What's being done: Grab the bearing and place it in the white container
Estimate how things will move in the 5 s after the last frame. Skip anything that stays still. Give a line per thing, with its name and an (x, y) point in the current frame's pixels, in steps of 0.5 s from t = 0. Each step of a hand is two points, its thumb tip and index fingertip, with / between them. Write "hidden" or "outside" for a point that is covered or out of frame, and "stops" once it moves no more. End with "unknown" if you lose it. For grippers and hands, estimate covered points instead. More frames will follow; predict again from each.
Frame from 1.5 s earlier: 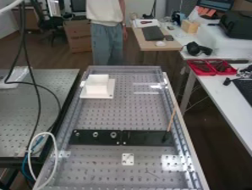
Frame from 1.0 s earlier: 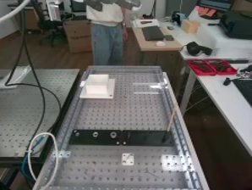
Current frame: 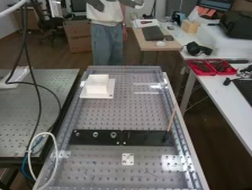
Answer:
robot hand: outside outside (128, 16)/(151, 8) (120, 47)/(144, 42) (112, 79)/(136, 77) (105, 108)/(122, 107) (103, 122)/(116, 123) (104, 126)/(115, 128) (106, 130)/(115, 131) (107, 131)/(117, 132) (109, 131)/(118, 132)
human hand in black glove on the left: outside outside outside outside (110, 2)/(116, 2) (108, 13)/(115, 13) (109, 18)/(116, 19) (110, 20)/(116, 22) (110, 22)/(117, 24) stops

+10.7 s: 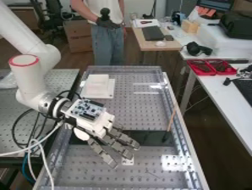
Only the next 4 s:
robot hand: (112, 134)/(118, 134) (109, 115)/(115, 115) (107, 97)/(113, 96) (104, 78)/(110, 77) (99, 78)/(105, 76) (96, 79)/(105, 75) (99, 69)/(112, 64) (105, 52)/(121, 47) (111, 35)/(130, 29)
human hand in black glove on the left: (114, 25)/(120, 26) (111, 19)/(117, 20) (107, 14)/(113, 14) (103, 9)/(109, 8) (102, 11)/(108, 11) (101, 10)/(108, 9) outside outside outside
bare human hand on the right: (123, 36)/(124, 39) (120, 36)/(121, 39) (117, 36)/(119, 39) (113, 37)/(116, 40) (110, 36)/(112, 38) (113, 36)/(115, 39) (120, 34)/(123, 38) (129, 31)/(134, 35) (138, 28)/(144, 32)

